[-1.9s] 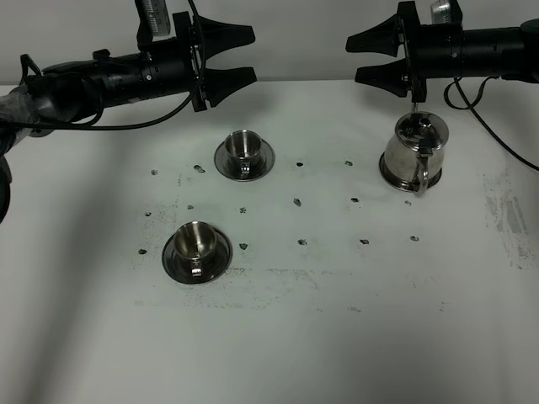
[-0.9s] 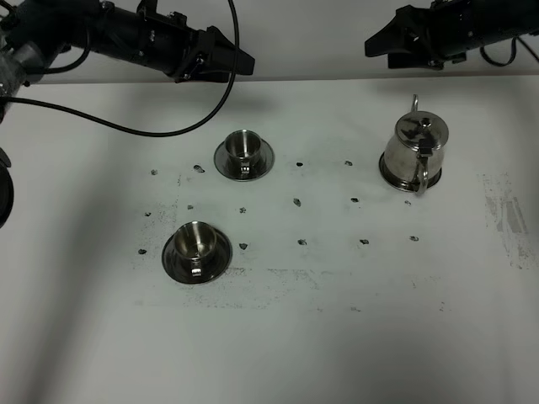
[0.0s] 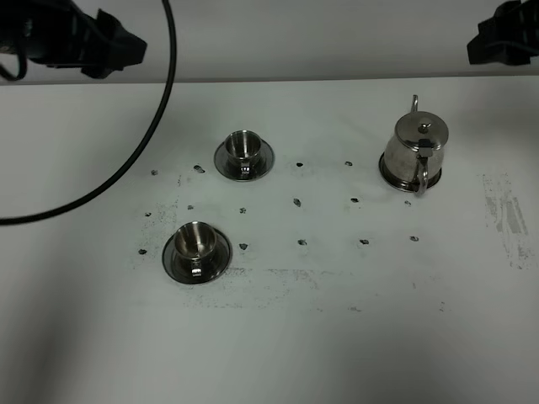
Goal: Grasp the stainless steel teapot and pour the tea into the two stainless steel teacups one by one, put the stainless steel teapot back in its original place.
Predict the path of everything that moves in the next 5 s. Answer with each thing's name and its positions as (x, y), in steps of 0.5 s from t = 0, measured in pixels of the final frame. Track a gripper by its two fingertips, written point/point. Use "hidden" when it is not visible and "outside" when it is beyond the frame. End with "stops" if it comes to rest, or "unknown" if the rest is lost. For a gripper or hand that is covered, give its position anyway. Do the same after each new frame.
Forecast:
right gripper: (470, 54)/(508, 59) (467, 109)/(499, 123) (446, 138)/(478, 156) (446, 141)/(478, 159) (447, 138)/(479, 155) (446, 136)/(478, 154) (428, 146)/(460, 162) (404, 150)/(435, 164) (397, 162)/(424, 177) (403, 168)/(441, 171) (409, 155)/(446, 155)

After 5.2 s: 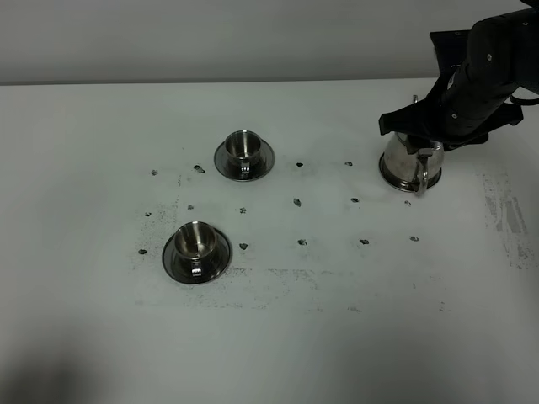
stainless steel teapot: (416, 151) (416, 151) (414, 150) (413, 149) (410, 143) (387, 120) (348, 95) (325, 103) (303, 110) (303, 128) (306, 129)
right gripper: (411, 150)/(448, 148) (410, 154)/(447, 152) (409, 163)/(441, 162) (414, 165)/(434, 164) (418, 160)/(429, 158) (400, 138)/(410, 135) (367, 114)/(375, 109) (347, 113)/(352, 107) (326, 113)/(329, 105) (324, 125)/(326, 116) (327, 122)/(328, 114)

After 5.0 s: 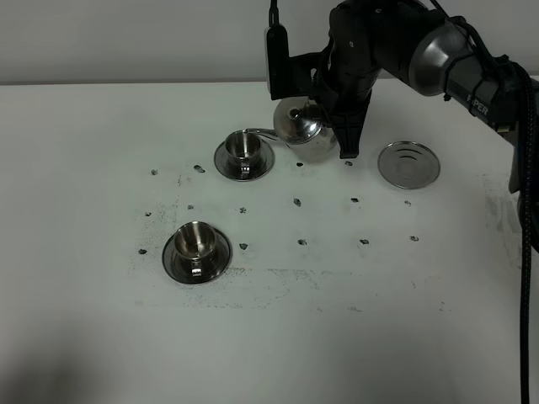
stainless steel teapot: (306, 129) (305, 123) (307, 118) (308, 117) (306, 118) stops
right gripper: (327, 122)/(328, 114) (325, 117)/(326, 109) (326, 113)/(326, 104) (327, 111)/(326, 103) (324, 112)/(322, 104) (320, 112)/(317, 104) (322, 110)/(319, 101) (320, 111)/(318, 103) (322, 114)/(321, 105) (329, 117)/(330, 108) (329, 126)/(332, 117)

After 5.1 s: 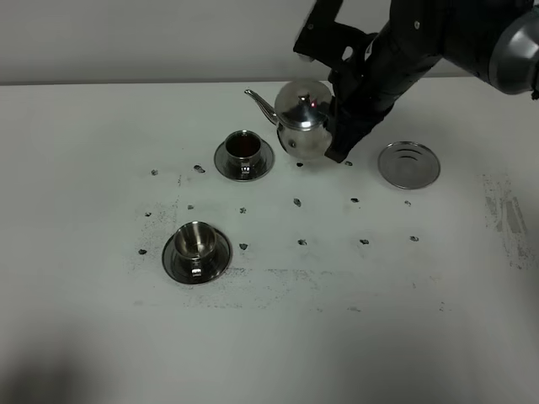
stainless steel teapot: (304, 120) (304, 137) (306, 157) (300, 172) (293, 185) (276, 188) (268, 202) (264, 203) (262, 200) (260, 198) (259, 196)
right gripper: (328, 127)/(332, 119) (327, 154)/(333, 147) (326, 175)/(332, 168) (327, 183)/(331, 175) (326, 189)/(328, 179) (308, 184)/(307, 174) (296, 191)/(294, 182) (291, 190)/(288, 181) (288, 186)/(284, 177) (283, 183)/(279, 175) (281, 181)/(276, 172)

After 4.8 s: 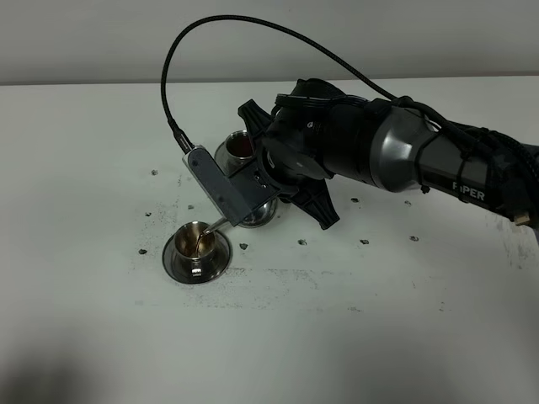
stainless steel teapot: (259, 197) (259, 194) (258, 192) (256, 189) (253, 188) (251, 187) (249, 188) (250, 188) (259, 191) (251, 199) (261, 224)
right gripper: (281, 182)/(276, 173) (281, 180)/(276, 171) (280, 177)/(275, 169) (276, 175)/(271, 167) (271, 173)/(265, 166) (269, 173)/(263, 166) (267, 174)/(260, 167) (270, 174)/(264, 166) (284, 178)/(280, 169) (286, 198)/(286, 187) (290, 237)/(294, 228)

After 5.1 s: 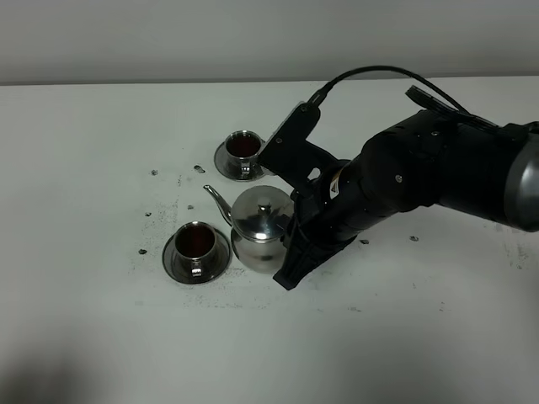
stainless steel teapot: (264, 228) (258, 254) (263, 227) (378, 123) (413, 137) (416, 143) stops
right gripper: (291, 244)/(296, 235) (282, 268)/(287, 260) (289, 242)/(294, 232) (399, 150)/(407, 145) (429, 159)/(438, 155) (430, 162)/(439, 159) (427, 164)/(437, 161) (426, 164)/(439, 161) (448, 161)/(467, 162) (483, 156)/(508, 164) (519, 162)/(537, 173)

